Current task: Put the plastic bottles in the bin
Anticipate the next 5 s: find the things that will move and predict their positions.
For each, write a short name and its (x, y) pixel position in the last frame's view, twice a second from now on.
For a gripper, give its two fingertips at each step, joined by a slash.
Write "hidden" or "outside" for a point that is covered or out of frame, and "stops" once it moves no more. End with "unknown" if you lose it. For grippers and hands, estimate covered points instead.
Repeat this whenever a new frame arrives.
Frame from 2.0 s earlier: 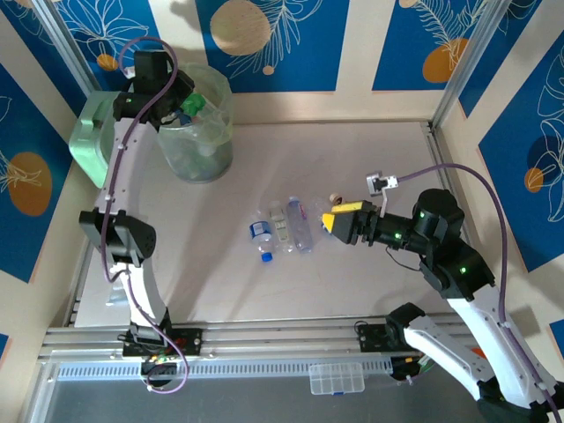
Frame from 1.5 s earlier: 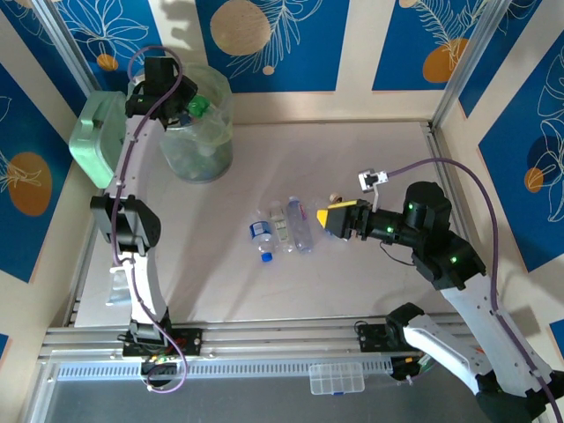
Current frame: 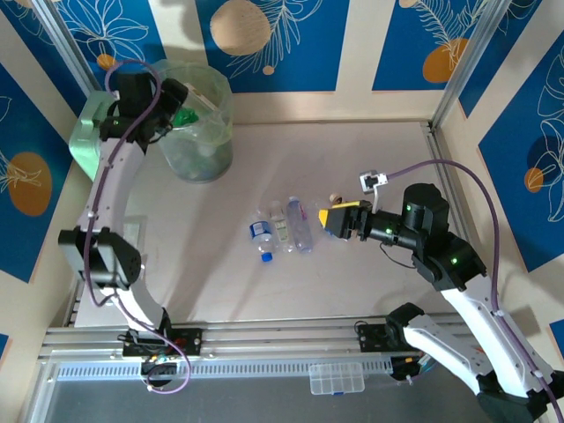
water bottle with blue cap: (261, 234) (261, 234) (261, 234) (257, 232) (246, 235) (242, 237) (239, 236) (235, 236) (244, 190) (230, 143) (190, 111)
robot's left gripper: (170, 116)/(182, 92) (208, 184)/(233, 163) (234, 241)/(261, 229) (245, 243)/(268, 233) (237, 242)/(258, 234) (230, 238)/(252, 231) (228, 242)/(249, 236) (229, 240)/(244, 236) (241, 186)/(255, 186) (228, 129)/(241, 127) (182, 89)/(193, 79)
robot's right gripper: (320, 212)/(333, 207) (316, 222)/(331, 220) (317, 226)/(332, 225) (316, 230)/(331, 229) (315, 232)/(330, 231) (314, 233)/(329, 232) (314, 233)/(329, 232) (313, 235)/(327, 233) (315, 231)/(329, 229) (315, 217)/(329, 214) (301, 212)/(319, 205)

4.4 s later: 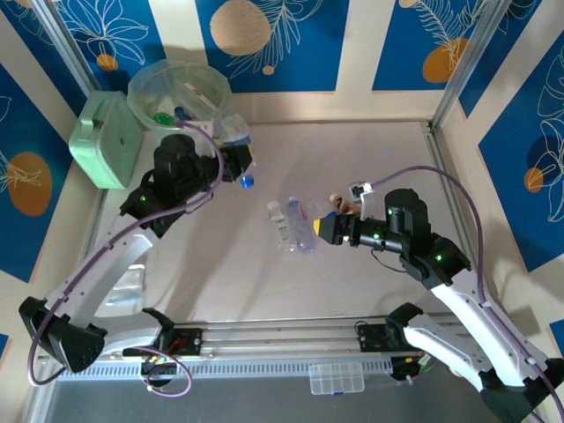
water bottle with blue cap: (238, 149) (198, 117) (173, 97) (175, 103) (180, 114) (184, 119) hidden hidden (188, 123) stops
robot's left gripper: (234, 148)/(248, 148) (190, 90)/(202, 81) (167, 98)/(175, 86) (170, 106)/(177, 91) (166, 106)/(177, 82) (178, 105)/(186, 90) (204, 88)/(226, 79) (243, 161)/(273, 162) (240, 211)/(270, 201) (261, 226)/(291, 218) (263, 233)/(292, 227)
robot's right gripper: (315, 222)/(330, 220) (306, 207)/(323, 201) (293, 233)/(310, 224) (286, 238)/(304, 229) (286, 237)/(304, 229) (287, 234)/(305, 226) (299, 229)/(318, 220) (311, 225)/(330, 217) (318, 226)/(337, 221) (327, 225)/(346, 221) (333, 227)/(352, 224)

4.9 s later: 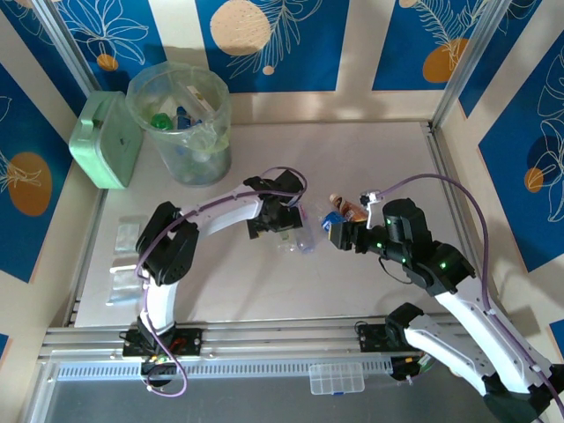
clear bottle with white label: (281, 227) (269, 230) (268, 220) (266, 209) (245, 176) (220, 138) (194, 100) (186, 99) (192, 102) (194, 104) (196, 107)
robot's left gripper: (262, 234)/(292, 227) (260, 239)/(281, 235) (260, 237)/(276, 236) (259, 222)/(275, 222) (277, 210)/(289, 215) (232, 171)/(243, 169) (194, 115)/(203, 102) (180, 94)/(185, 79) (197, 106)/(207, 85) (196, 111)/(210, 84) (184, 118)/(201, 90)
robot's right gripper: (333, 227)/(351, 224) (333, 228)/(351, 225) (331, 229)/(350, 227) (328, 226)/(346, 224) (315, 224)/(330, 220) (288, 217)/(304, 209) (290, 216)/(308, 208) (301, 221)/(319, 214) stops

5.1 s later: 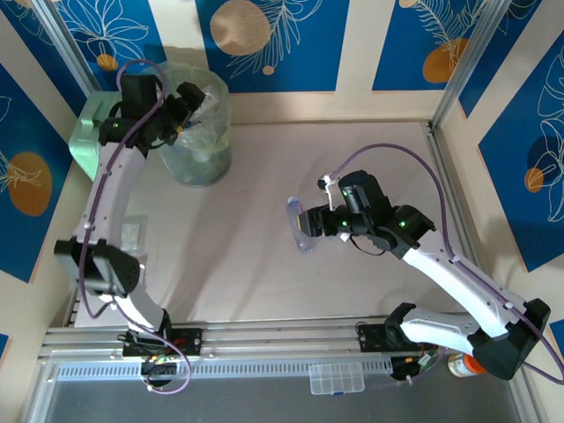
clear purple-tinted bottle: (300, 226) (300, 226) (300, 226) (300, 225) (295, 217) (287, 210) (286, 217) (278, 202) (234, 148) (182, 100) (172, 103)
robot's left gripper: (183, 125)/(201, 99) (209, 207)/(235, 191) (201, 229)/(227, 214) (206, 236)/(232, 222) (222, 228)/(247, 221) (260, 199)/(271, 206) (287, 210)/(289, 221) (288, 209)/(289, 218) (227, 131)/(234, 126) (167, 96)/(173, 86) (158, 101)/(164, 90)
robot's right gripper: (303, 218)/(322, 211) (296, 221)/(316, 216) (297, 234)/(319, 229) (298, 238)/(316, 235) (295, 233)/(309, 229) (284, 233)/(293, 226) (287, 242)/(293, 234) (284, 244)/(298, 228) (295, 230)/(313, 214) stops

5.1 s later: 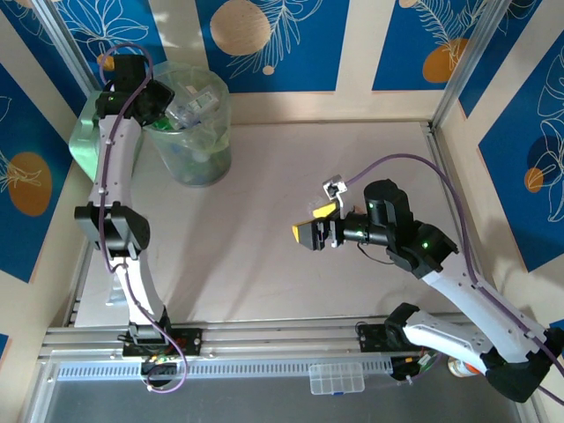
blue-label bottle with white cap: (329, 219) (329, 219) (329, 219) (329, 219) (328, 219) (321, 219) (316, 219) (305, 223) (301, 212) (296, 212) (296, 214)
robot's left gripper: (160, 107)/(166, 96) (153, 115)/(164, 91) (151, 101)/(160, 80) (226, 144)/(243, 129) (259, 203)/(275, 194) (257, 198)/(273, 195) (257, 199)/(273, 196) (253, 200)/(271, 196) (255, 190)/(274, 190) (288, 188)/(293, 191) (294, 190)/(296, 193)
robot's right gripper: (295, 226)/(315, 212) (293, 226)/(313, 213) (296, 223)/(318, 210) (317, 213)/(343, 212) (318, 220)/(349, 217) (311, 224)/(340, 217) (310, 227)/(332, 221) (304, 228)/(319, 223) (301, 213)/(313, 211) (292, 218)/(298, 216) (291, 220)/(303, 216)

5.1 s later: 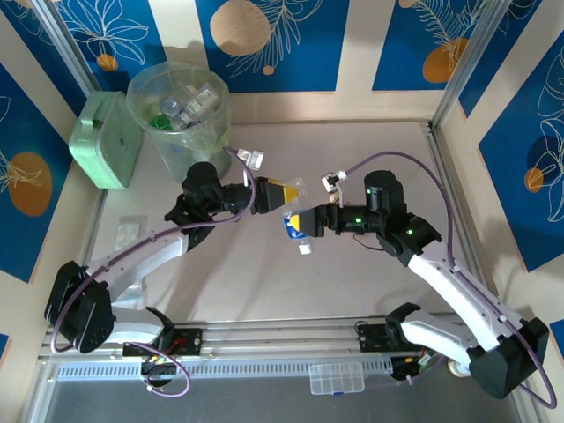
blue-label bottle with white cap: (297, 214) (245, 141) (174, 71) (178, 86) (182, 102) (181, 111) (179, 116) (184, 119) stops
robot's left gripper: (294, 190)/(296, 193) (230, 123)/(236, 120) (146, 64)/(153, 49) (154, 91)/(159, 76) (167, 95)/(173, 81) (159, 113)/(169, 95) (145, 110)/(160, 90) (158, 104)/(161, 100) (155, 111)/(166, 99) (166, 126)/(176, 115) (226, 156)/(237, 147)
robot's right gripper: (292, 219)/(305, 215) (312, 213)/(328, 202) (312, 214)/(330, 205) (308, 210)/(328, 203) (306, 210)/(326, 203) (308, 211)/(328, 204) (306, 211)/(326, 204) (311, 207)/(337, 205) (332, 198)/(362, 206) (343, 199)/(373, 209) (333, 204)/(363, 204)

